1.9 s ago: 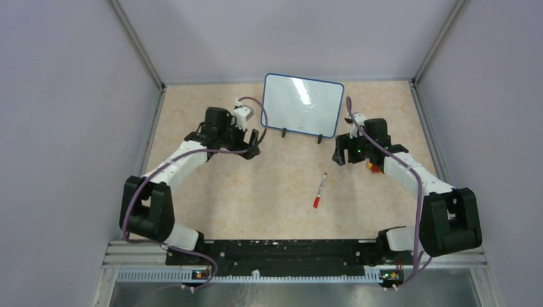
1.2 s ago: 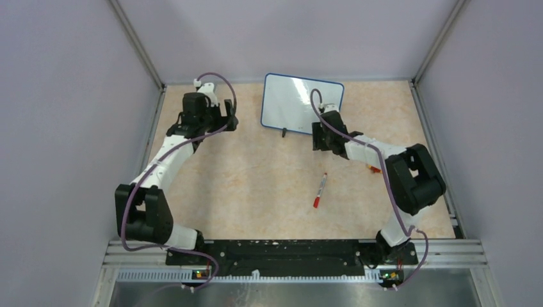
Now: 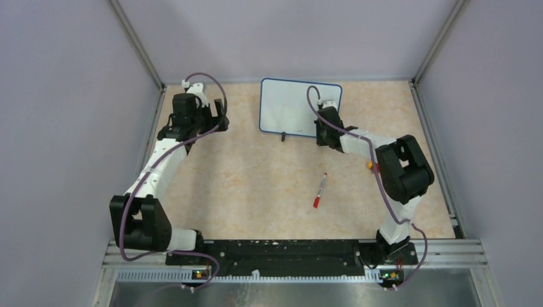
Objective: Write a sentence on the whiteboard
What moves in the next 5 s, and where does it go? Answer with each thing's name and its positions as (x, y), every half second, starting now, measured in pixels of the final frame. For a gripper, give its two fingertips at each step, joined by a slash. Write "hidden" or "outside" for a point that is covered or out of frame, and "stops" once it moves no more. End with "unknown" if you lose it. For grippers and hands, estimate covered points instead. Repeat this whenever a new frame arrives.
blue-framed whiteboard: (300, 109) (281, 132) (277, 157) (285, 165) stops
white marker pen: (321, 189) (321, 189) (321, 189) (322, 190) (322, 190) (320, 190) (319, 182) (319, 170) (317, 170) (314, 179) (310, 173)
red marker cap: (316, 203) (316, 203) (316, 203) (317, 203) (317, 203) (315, 203) (312, 189) (308, 169) (305, 161) hidden hidden
robot's left gripper: (204, 123)/(227, 121) (201, 122)/(224, 120) (199, 123)/(222, 120) (201, 124)/(223, 121) (203, 125)/(225, 123) (204, 125)/(227, 124) (207, 125)/(229, 126) (218, 112)/(237, 117) (247, 115)/(254, 141) (298, 165)/(287, 185) (292, 175)/(292, 175)
robot's right gripper: (320, 139)/(321, 139) (313, 154)/(313, 154) (313, 168)/(314, 168) (322, 183)/(327, 177) (327, 203)/(327, 188) (320, 197)/(316, 188) (325, 196)/(323, 193) (323, 191)/(323, 191) (311, 168)/(311, 168) (304, 177)/(304, 177) (301, 181)/(301, 180)

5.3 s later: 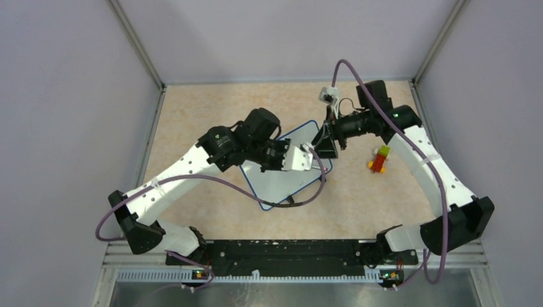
white marker pen: (307, 167) (300, 146) (296, 138) (297, 139) (297, 140) (298, 141) (298, 142) (298, 142) (301, 140) (329, 125) (333, 127)
red marker cap: hidden hidden (278, 142) (278, 144) (278, 145) (278, 146) (277, 147) (277, 147) (271, 146) (223, 129) hidden
robot's left gripper: (289, 162)/(289, 164) (278, 142)/(278, 144) (282, 146)/(282, 147) (283, 147)/(283, 148) (283, 148)/(283, 150) (283, 149)/(283, 151) (282, 150)/(282, 151) (282, 150)/(282, 151) (276, 145)/(277, 147) (223, 129)/(224, 130) (211, 156)/(212, 157)
robot's right gripper: (308, 156)/(311, 145) (307, 142)/(314, 129) (296, 142)/(300, 133) (291, 146)/(291, 144) (291, 148)/(291, 146) (292, 147)/(292, 146) (291, 145)/(291, 142) (291, 145)/(291, 144) (298, 139)/(298, 138) (330, 124)/(330, 123) (332, 126)/(332, 126)

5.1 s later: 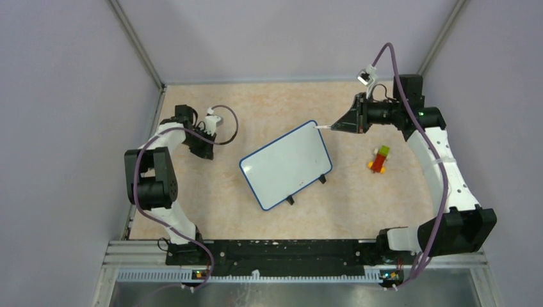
white marker pen: (333, 127) (333, 133) (334, 138) (335, 142) (335, 143) (335, 144) (334, 145) (332, 154) (317, 158) (299, 161) (282, 164)
robot's left gripper: (211, 157)/(212, 157) (210, 161)/(216, 164) (218, 123)/(227, 128) (261, 127)/(267, 134) (273, 141)/(278, 147) (280, 146)/(280, 146) (283, 144)/(283, 144) (290, 146)/(290, 146) (289, 152)/(292, 154) (257, 143)/(261, 145) (258, 155)/(259, 156)
robot's right gripper: (332, 127)/(332, 126) (334, 138)/(334, 138) (334, 142)/(334, 141) (334, 142)/(334, 141) (334, 143)/(334, 143) (334, 143)/(335, 143) (335, 144)/(335, 144) (332, 154)/(332, 154) (321, 164)/(321, 163) (297, 163)/(297, 163) (279, 164)/(280, 163)

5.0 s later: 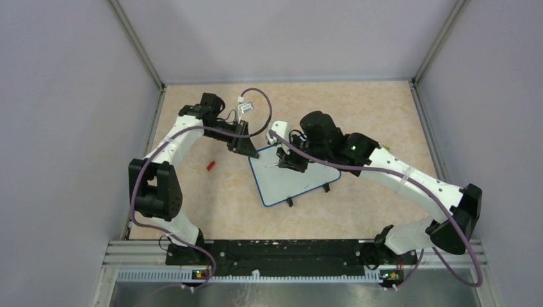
white marker pen: (282, 164) (278, 162) (275, 162) (273, 161) (274, 164) (274, 169) (275, 172) (274, 166) (272, 163) (274, 162) (277, 164)
robot's right gripper: (279, 164)/(279, 163) (274, 161)/(274, 161) (271, 163)/(272, 162) (269, 161)/(269, 160) (267, 161)/(267, 160) (269, 169)/(270, 169) (271, 175)/(271, 175) (268, 166)/(268, 165) (268, 161)/(268, 160) (268, 160)/(268, 159) (274, 163)/(274, 163)

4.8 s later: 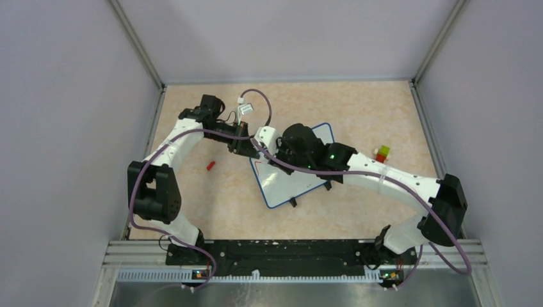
robot's right gripper: (272, 161)/(273, 161) (272, 167)/(272, 166) (268, 174)/(268, 173) (275, 168)/(275, 167) (274, 165)/(275, 164) (275, 161)/(275, 161) (277, 163)/(277, 163) (278, 162)/(279, 162) (279, 167)/(280, 166) (281, 165)/(281, 164) (283, 163)/(283, 163)

